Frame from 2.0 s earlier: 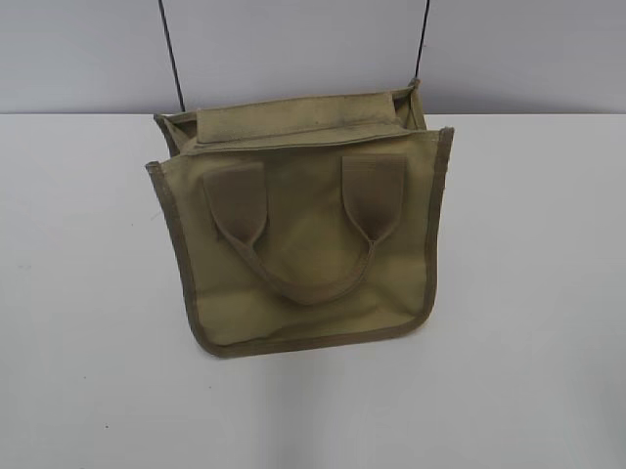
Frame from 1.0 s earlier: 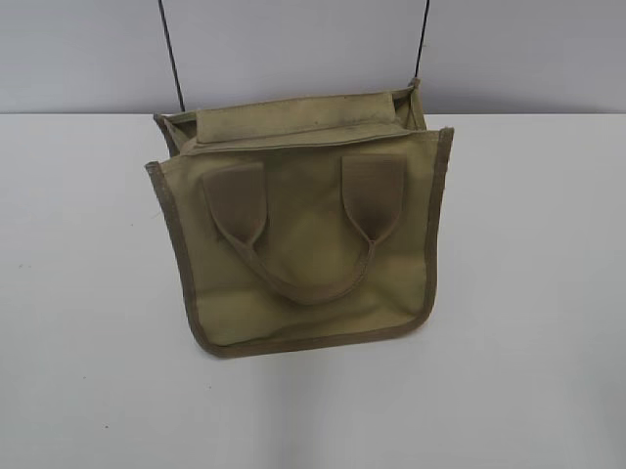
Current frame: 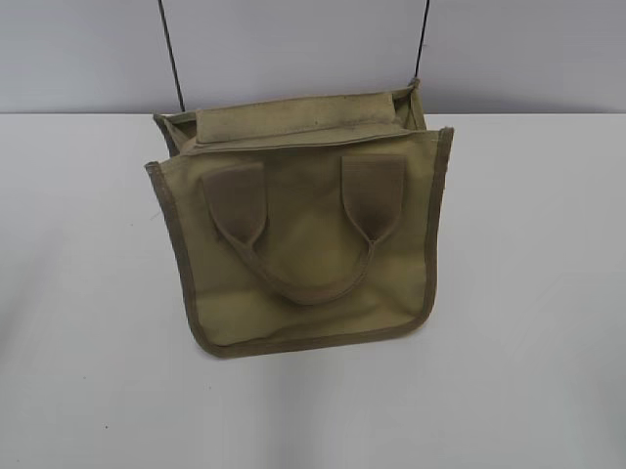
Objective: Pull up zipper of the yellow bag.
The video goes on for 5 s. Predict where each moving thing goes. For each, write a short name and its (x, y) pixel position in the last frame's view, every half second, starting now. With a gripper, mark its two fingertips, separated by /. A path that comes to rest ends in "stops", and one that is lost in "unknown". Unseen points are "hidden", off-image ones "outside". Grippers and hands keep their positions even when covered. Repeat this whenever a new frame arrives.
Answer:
robot's left gripper: outside outside/(40, 167) (153, 258)/(174, 272) (194, 235)/(206, 246) (209, 216)/(221, 226) (217, 221)/(218, 221) (179, 182)/(179, 183) (152, 155)/(152, 155) (128, 126)/(128, 126) (133, 133)/(133, 133) (134, 132)/(135, 132)
robot's right gripper: outside outside outside outside outside outside outside outside outside outside (490, 86)/(547, 90)

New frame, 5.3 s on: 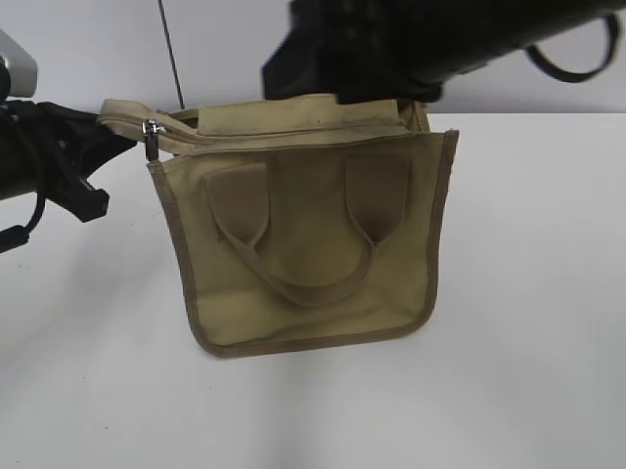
robot's left gripper: (134, 132)/(135, 132) (134, 132)/(135, 132) (134, 132)/(135, 132) (137, 125)/(138, 125) (135, 116)/(136, 116) (133, 122)/(134, 123) (133, 127)/(133, 128) (126, 135)/(127, 135) (111, 146)/(111, 146) (111, 151)/(111, 151) (93, 150)/(117, 164)
robot's right gripper: (274, 92)/(333, 97) (127, 130)/(191, 132) (123, 165)/(171, 167) (126, 173)/(167, 178) (133, 168)/(155, 174) (165, 169)/(165, 169) (186, 164)/(186, 164) (221, 155)/(221, 155) (327, 147)/(327, 147) (408, 142)/(408, 142) (403, 135)/(440, 140)

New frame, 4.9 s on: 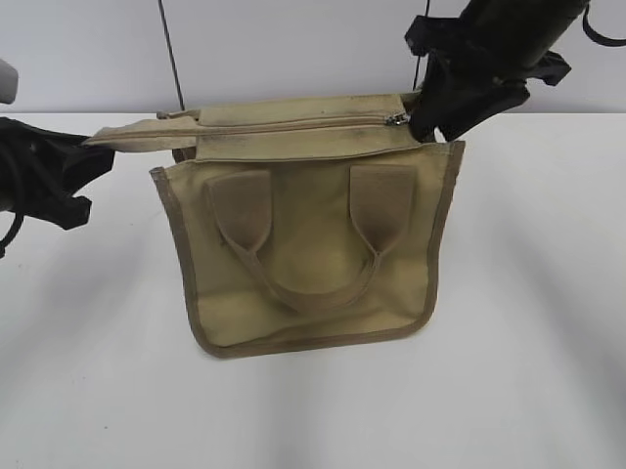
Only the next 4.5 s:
robot's left gripper: (100, 151)/(113, 159) (39, 258)/(90, 267) (30, 346)/(75, 361) outside outside outside outside outside outside outside
robot's right gripper: (411, 140)/(436, 143) (421, 62)/(473, 69) outside outside outside outside outside outside outside outside

